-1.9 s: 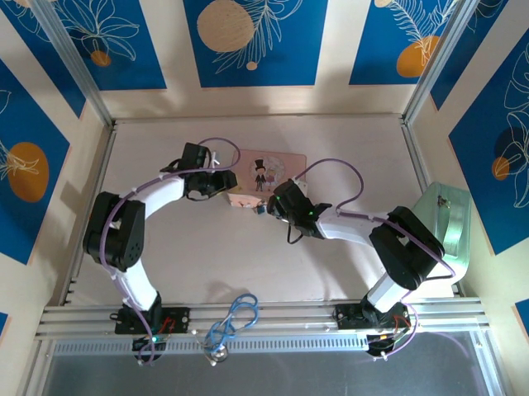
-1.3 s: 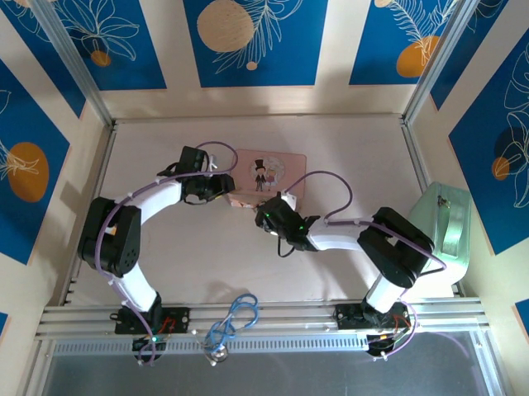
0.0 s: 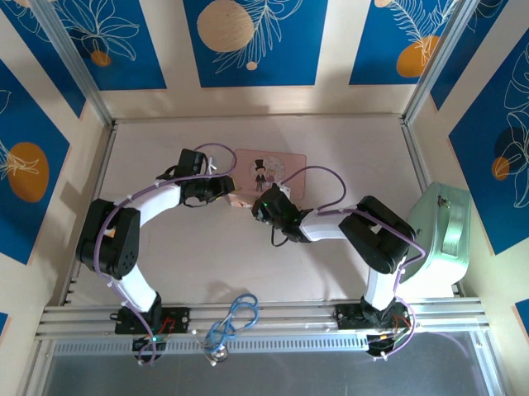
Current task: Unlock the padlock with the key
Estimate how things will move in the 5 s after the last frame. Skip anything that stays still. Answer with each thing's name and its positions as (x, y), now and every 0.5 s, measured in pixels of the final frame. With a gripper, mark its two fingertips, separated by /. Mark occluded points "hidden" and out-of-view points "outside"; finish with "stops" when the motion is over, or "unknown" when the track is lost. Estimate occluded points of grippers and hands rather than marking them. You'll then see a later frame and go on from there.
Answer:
robot's right gripper: (259, 206)/(265, 208) (257, 205)/(266, 209) (258, 207)/(266, 210) (261, 209)/(264, 211) (264, 214)/(265, 214) (265, 214)/(266, 214) (269, 213)/(270, 213) (268, 209)/(269, 209) (273, 209)/(274, 210) stops

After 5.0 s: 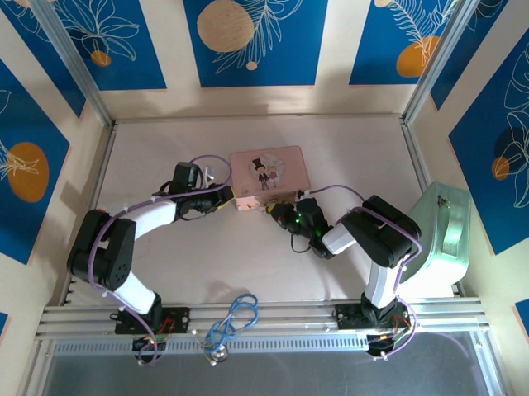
small blue padlock: (270, 207) (272, 207) (273, 205) (275, 205) (278, 213) (274, 231) (258, 246) (256, 250) stops
small silver key: (263, 210) (265, 210) (267, 209) (270, 209) (272, 216) (272, 225) (256, 237) (254, 241) stops
robot's left gripper: (228, 200)/(233, 196) (227, 200)/(233, 196) (227, 200)/(233, 196) (227, 200)/(232, 196) (227, 199)/(233, 196) (224, 194)/(230, 190) (219, 186)/(227, 182) (216, 211)/(224, 208) (216, 211)/(224, 208) (215, 212)/(223, 209) (194, 183)/(213, 180)
robot's right gripper: (274, 208)/(274, 208) (275, 207)/(276, 208) (275, 207)/(275, 208) (278, 205)/(278, 205) (282, 209)/(283, 210) (282, 230)/(282, 230) (258, 242)/(259, 242) (258, 247)/(259, 247) (259, 247)/(264, 248) (266, 245)/(274, 246) (287, 201)/(301, 201)

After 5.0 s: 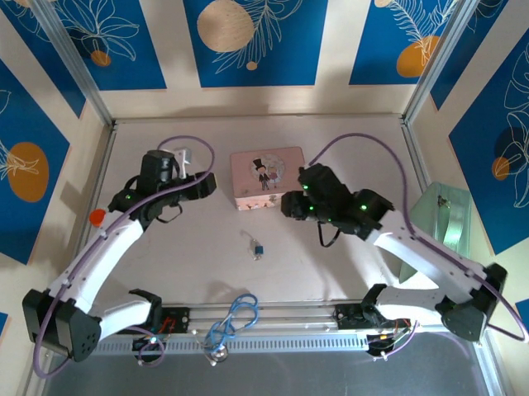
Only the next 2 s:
robot's left gripper: (195, 184)/(213, 181) (153, 184)/(184, 181) (150, 192)/(180, 192) (154, 188)/(183, 189) (155, 187)/(183, 187)
robot's right gripper: (287, 202)/(300, 202) (327, 184)/(358, 185) (344, 194)/(373, 196) (342, 185)/(369, 187) (338, 183)/(365, 183)

